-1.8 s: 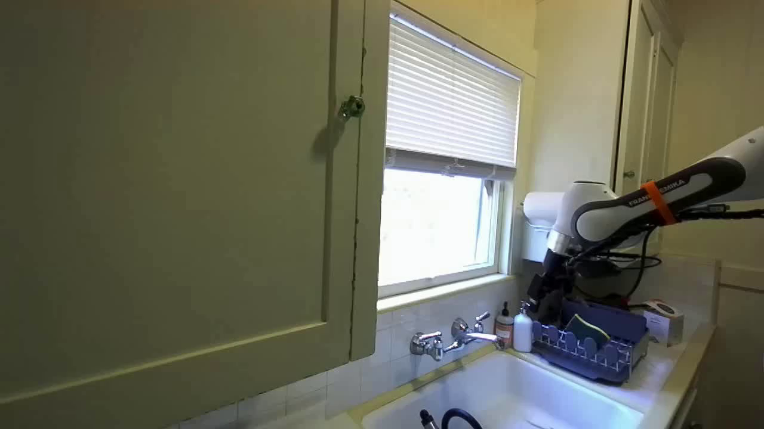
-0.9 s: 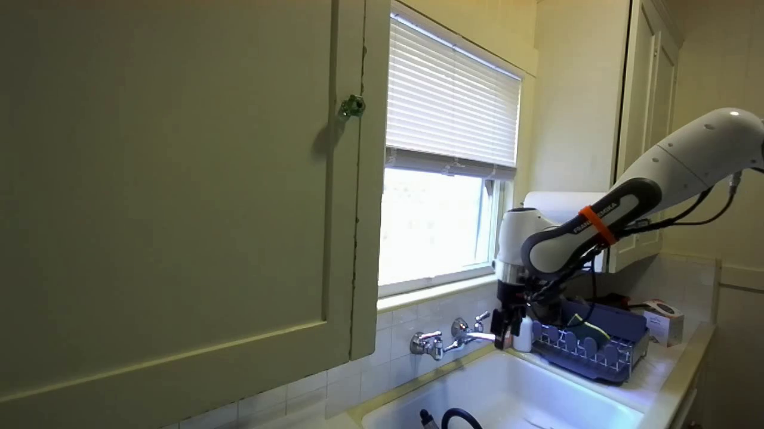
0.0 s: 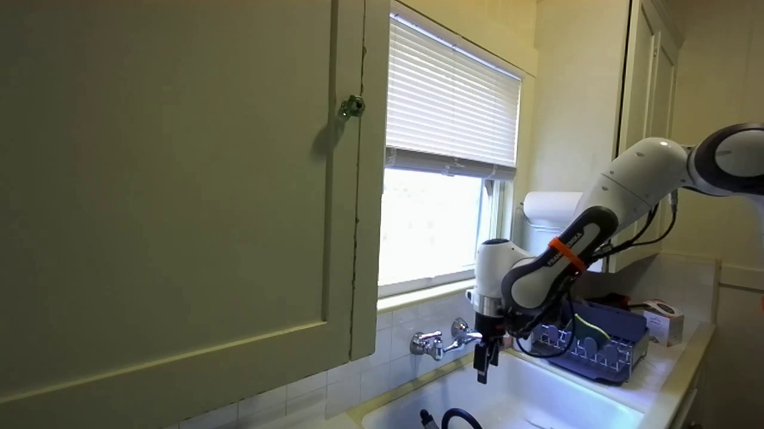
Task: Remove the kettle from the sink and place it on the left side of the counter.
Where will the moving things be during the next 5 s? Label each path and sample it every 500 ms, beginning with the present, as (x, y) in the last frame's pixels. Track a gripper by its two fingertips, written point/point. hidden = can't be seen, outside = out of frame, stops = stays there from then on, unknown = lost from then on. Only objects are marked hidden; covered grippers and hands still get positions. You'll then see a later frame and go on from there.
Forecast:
steel kettle with black handle: (454, 425) (454, 425) (454, 425) (454, 425) (453, 426) (472, 427) (501, 421) (519, 401) (487, 390) (455, 400) (441, 409)
gripper: (493, 364)/(483, 381) (481, 397)/(473, 419) (476, 413)/outside (477, 424)/outside outside outside (515, 409)/(515, 412) (526, 361)/(526, 363) (493, 339)/(494, 341) (455, 354)/(457, 357) (442, 365)/(444, 368)

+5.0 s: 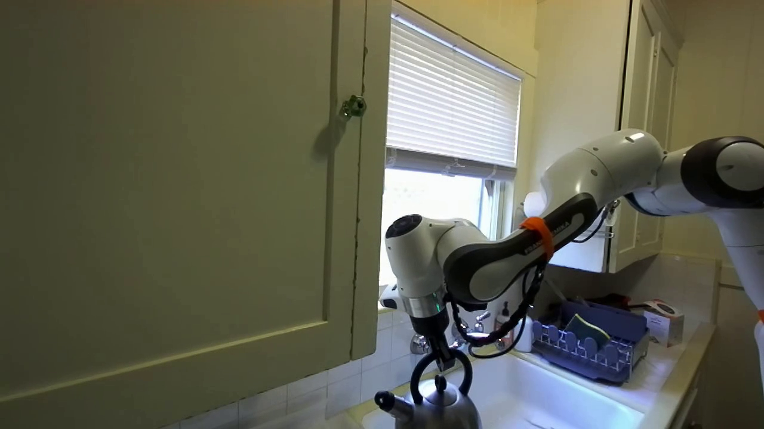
steel kettle with black handle: (441, 409) (453, 415) (462, 417) (469, 418) (468, 419) (464, 419) (451, 422) (438, 425) (436, 425) (433, 426) (429, 427)
gripper: (442, 365)/(444, 368) (456, 374)/(458, 378) (468, 374)/(469, 378) (468, 376)/(470, 380) (463, 381)/(466, 384) (460, 383)/(463, 387) (456, 392)/(459, 395) (429, 411)/(432, 416) (429, 412)/(431, 418) (427, 416)/(428, 422) (423, 424)/outside

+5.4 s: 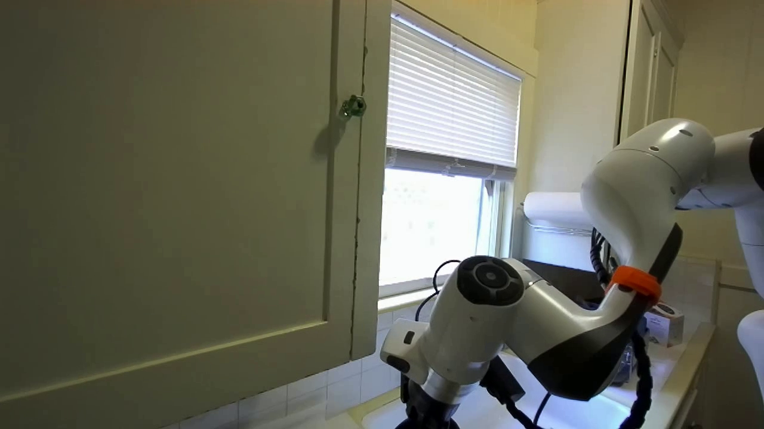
steel kettle with black handle: (420, 428) (410, 428) (414, 428) (439, 426) (453, 425) hidden hidden hidden hidden hidden hidden
gripper: (410, 428)/outside outside (407, 427)/outside (435, 409)/(437, 415) (450, 401)/(452, 407) (446, 402)/(448, 408) (421, 419)/(424, 425) (377, 423)/outside outside outside outside

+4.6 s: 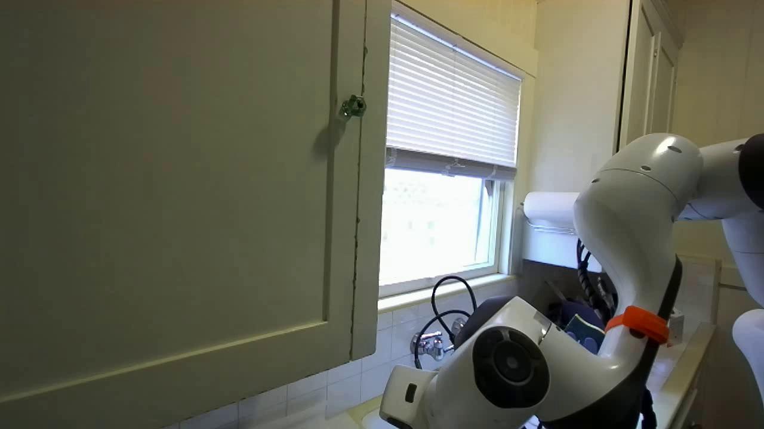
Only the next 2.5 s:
gripper: outside outside outside (421, 422)/outside (452, 381)/outside (518, 363)/(511, 416)

